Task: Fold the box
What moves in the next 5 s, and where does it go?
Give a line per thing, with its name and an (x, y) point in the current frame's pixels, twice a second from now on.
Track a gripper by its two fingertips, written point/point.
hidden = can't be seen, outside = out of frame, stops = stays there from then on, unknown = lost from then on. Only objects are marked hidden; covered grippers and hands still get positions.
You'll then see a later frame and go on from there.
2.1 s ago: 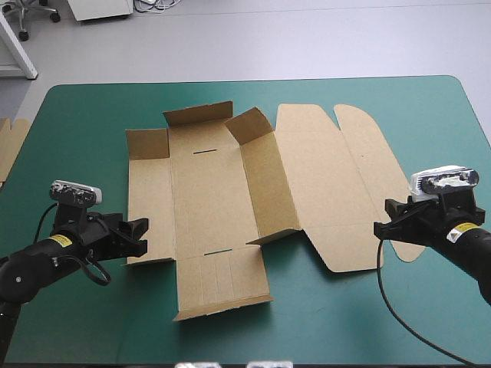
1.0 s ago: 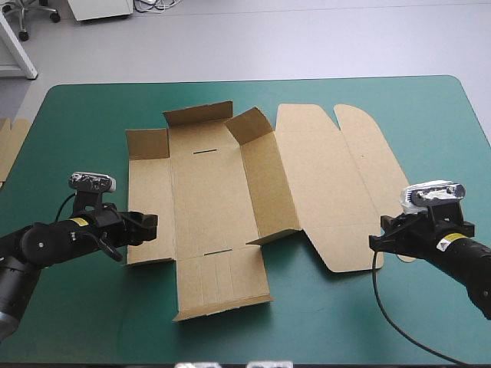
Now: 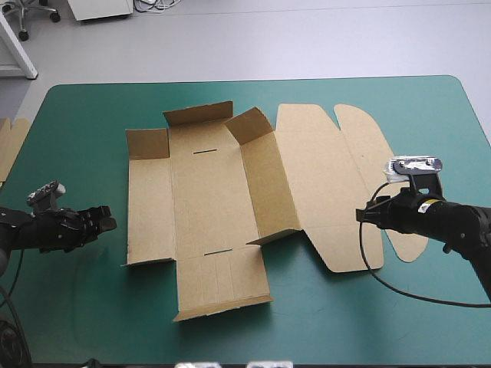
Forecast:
brown cardboard box: (263, 200) (263, 200) (264, 200) (264, 202) (265, 205) (261, 219) (252, 243) (247, 239) (250, 233) (237, 233) (224, 236)
left gripper: (110, 212)/(116, 225) (137, 213)/(130, 228) (161, 214)/(149, 231) (165, 209)/(154, 223) (157, 203)/(152, 210) (157, 190)/(154, 192) (164, 170)/(161, 169) (178, 163)/(176, 161) (202, 166)/(203, 161) (183, 187)/(185, 181) (191, 183)/(192, 174)
right gripper: (367, 208)/(369, 202) (367, 208)/(369, 202) (367, 208)/(369, 202) (367, 208)/(369, 203) (367, 208)/(369, 203) (367, 209)/(369, 204) (367, 210)/(369, 205) (371, 204)/(373, 199) (379, 191)/(381, 185) (380, 193)/(382, 188) (381, 196)/(383, 191)

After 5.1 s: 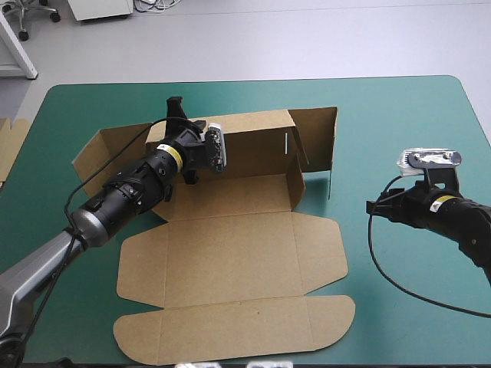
left gripper: (193, 182)/(194, 173) (201, 202)/(203, 191) stops
right gripper: (381, 196)/(384, 191) (403, 142)/(406, 137) (356, 95)/(358, 90) (339, 106)/(340, 100) (322, 116)/(321, 110) (327, 113)/(326, 107) (336, 107)/(336, 102) (345, 101)/(345, 96) (332, 119)/(332, 114) (324, 135)/(323, 130) (310, 157)/(310, 151)

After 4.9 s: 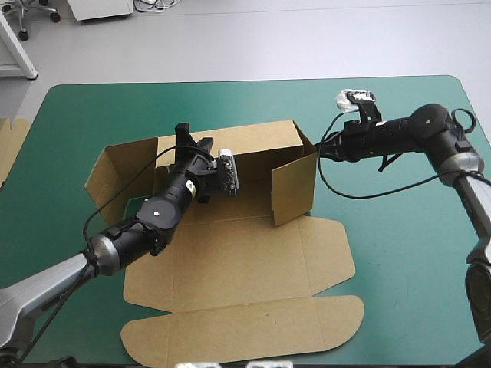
right gripper: (311, 152)/(311, 146) (304, 174)/(304, 169) (309, 173)/(309, 168) (299, 180)/(299, 176) (295, 182)/(295, 177) (290, 184)/(290, 179) (277, 175)/(277, 170) (278, 164)/(278, 158) (276, 162)/(277, 156) (282, 156)/(283, 151) (284, 153)/(289, 147)

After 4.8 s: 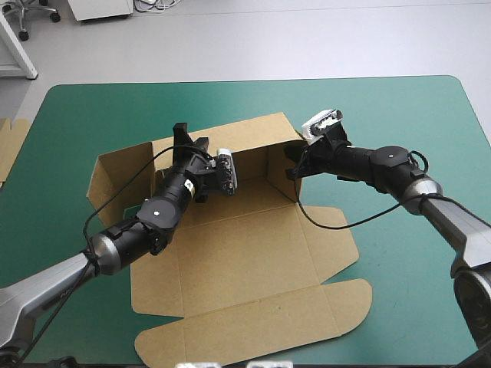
brown cardboard box: (228, 243) (226, 242) (226, 247) (227, 246) (228, 245) (237, 243) (251, 239) (265, 236) (270, 236) (272, 234) (272, 231)
left gripper: (201, 200)/(203, 189) (203, 196)/(206, 175) (211, 200)/(220, 137) (142, 169)/(173, 141) (74, 138)/(127, 144) (36, 137)/(88, 151) (18, 154)/(55, 160) (0, 171)/(22, 169) (0, 170)/(23, 168) (0, 170)/(25, 167) (0, 169)/(28, 166)
right gripper: (285, 153)/(286, 148) (282, 152)/(291, 146) (275, 153)/(282, 146) (278, 152)/(283, 147) (280, 152)/(284, 147) (288, 149)/(291, 145) (298, 145)/(302, 141) (309, 140)/(313, 136) (310, 139)/(315, 136) (307, 131)/(317, 129) (304, 129)/(321, 126)

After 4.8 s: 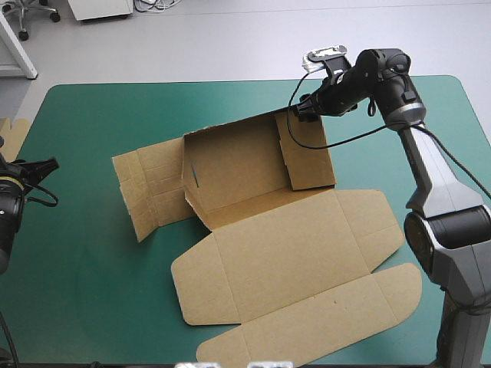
brown cardboard box: (272, 231) (272, 231) (272, 231) (271, 226) (274, 214) (285, 226) stops
left gripper: (0, 169)/(28, 166) (0, 169)/(28, 166) (0, 169)/(28, 166) (0, 168)/(29, 165) (1, 164)/(36, 162) (4, 163)/(42, 160) (13, 162)/(49, 159) (18, 162)/(54, 159) stops
right gripper: (300, 119)/(318, 117) (311, 145)/(327, 140) (319, 166)/(333, 159) (315, 157)/(326, 152) (333, 145)/(340, 142) (337, 154)/(343, 153) (333, 157)/(345, 155) (330, 133)/(351, 129) (334, 130)/(354, 124) (330, 150)/(350, 144) (327, 157)/(344, 151)

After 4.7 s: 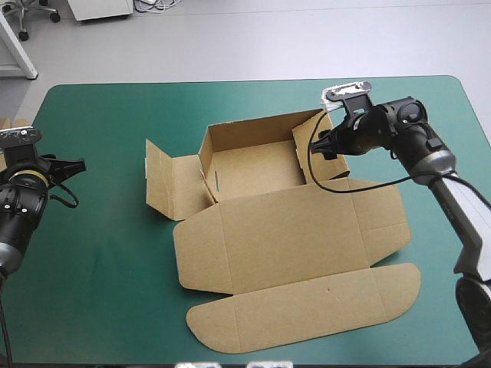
brown cardboard box: (282, 229) (284, 229) (286, 229) (287, 216) (289, 160) (279, 151) (270, 156) (274, 158) (285, 161) (295, 164) (301, 164)
left gripper: (18, 162)/(54, 159) (18, 162)/(54, 160) (18, 162)/(54, 160) (19, 162)/(55, 160) (23, 161)/(57, 158) (67, 150)/(85, 149) (121, 138)/(127, 141) (151, 125)/(154, 130) (171, 110)/(173, 114) (192, 95)/(193, 99) (220, 86)/(220, 91)
right gripper: (326, 159)/(346, 153) (327, 155)/(342, 151) (328, 152)/(338, 149) (335, 137)/(341, 136) (361, 85)/(367, 87) (368, 68)/(374, 72) (361, 70)/(367, 74) (360, 73)/(366, 76) (363, 76)/(369, 80) (365, 80)/(371, 83) (365, 80)/(371, 83)

